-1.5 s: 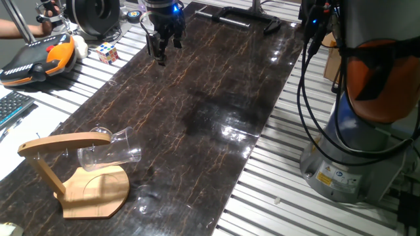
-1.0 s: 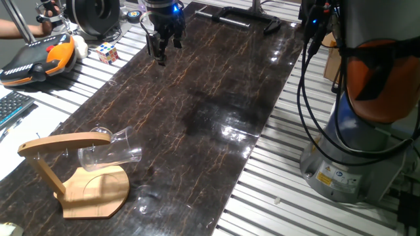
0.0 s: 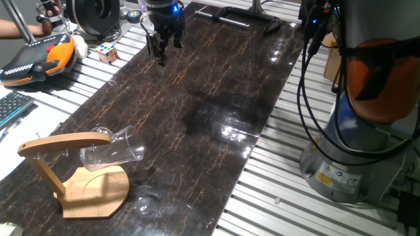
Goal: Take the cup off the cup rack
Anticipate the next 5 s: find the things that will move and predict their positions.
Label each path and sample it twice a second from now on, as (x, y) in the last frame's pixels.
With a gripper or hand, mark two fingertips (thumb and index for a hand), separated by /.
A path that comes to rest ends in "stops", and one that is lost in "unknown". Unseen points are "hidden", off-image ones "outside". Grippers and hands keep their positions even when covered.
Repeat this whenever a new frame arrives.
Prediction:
human hand: (52, 18)/(56, 7) (52, 17)/(56, 6) (51, 17)/(56, 6) (51, 16)/(56, 6) (51, 16)/(56, 6) (50, 14)/(55, 5) (44, 9)/(50, 2) (37, 4)/(43, 0) (32, 6)/(38, 1) (30, 10)/(36, 5) (28, 16)/(34, 12)
gripper: (162, 64)/(178, 48) (165, 65)/(176, 51) (171, 62)/(173, 57) (172, 59)/(172, 59) (172, 59)/(172, 59) (172, 59)/(172, 59) (171, 60)/(172, 60) (171, 60)/(171, 60) (170, 61)/(170, 61) (164, 75)/(164, 75) (153, 93)/(153, 93)

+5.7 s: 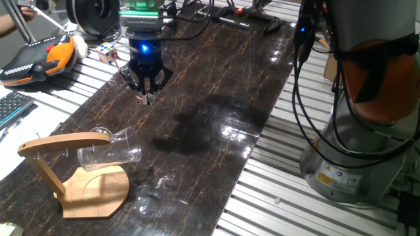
human hand: (28, 15)/(34, 10) (28, 10)/(33, 5) (28, 12)/(33, 5) (28, 13)/(34, 7) (28, 15)/(34, 9) (28, 16)/(33, 10) (28, 15)/(34, 9) (30, 10)/(36, 3) (31, 8)/(37, 2) (29, 9)/(35, 3) (28, 11)/(34, 4)
gripper: (147, 103)/(147, 103) (147, 103)/(147, 103) (147, 104)/(147, 104) (139, 112)/(151, 114) (137, 117)/(152, 120) (137, 121)/(150, 125) (134, 120)/(147, 124) (133, 120)/(150, 124) (132, 119)/(151, 124) (129, 122)/(147, 128) (123, 127)/(140, 134)

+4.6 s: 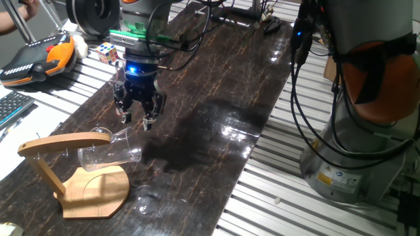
clear plastic cup with handle: (111, 150) (110, 150) (111, 150) (112, 152) (117, 155) (120, 159) (119, 160) (119, 158) (118, 156) stops
wooden cup rack: (80, 177) (80, 177) (80, 177) (80, 178) (78, 183) (76, 189) stops
gripper: (128, 122)/(146, 128) (122, 129)/(139, 136) (120, 131)/(135, 137) (122, 133)/(131, 138) (125, 136)/(127, 137) (125, 137)/(126, 137) (125, 138)/(126, 138) (124, 136)/(125, 136) (122, 132)/(123, 133) stops

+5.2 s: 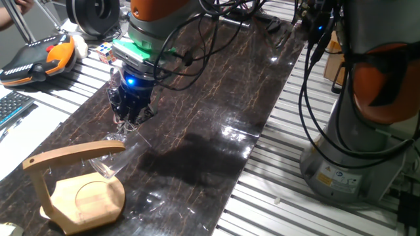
clear plastic cup with handle: (120, 153) (122, 150) (124, 148) (126, 144) (130, 137) (136, 127) (145, 120) (154, 111) (158, 108) (161, 105) (163, 105)
wooden cup rack: (76, 187) (77, 183) (97, 170) stops
gripper: (123, 129)/(124, 130) (125, 125)/(126, 126) (126, 123)/(127, 124) (127, 120)/(128, 121) (127, 114)/(128, 114) (130, 105)/(131, 105) (134, 100)/(135, 100) (140, 92)/(141, 92) (143, 91)/(145, 90) stops

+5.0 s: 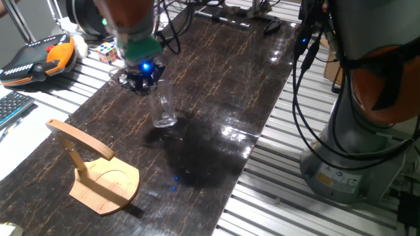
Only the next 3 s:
clear plastic cup with handle: (163, 105) (157, 109) (156, 112) (153, 114) stops
gripper: (144, 93)/(145, 92) (140, 97)/(141, 97) (138, 100)/(140, 100) (137, 101)/(141, 100) (133, 101)/(138, 100) (133, 101)/(134, 101) (137, 97)/(137, 97)

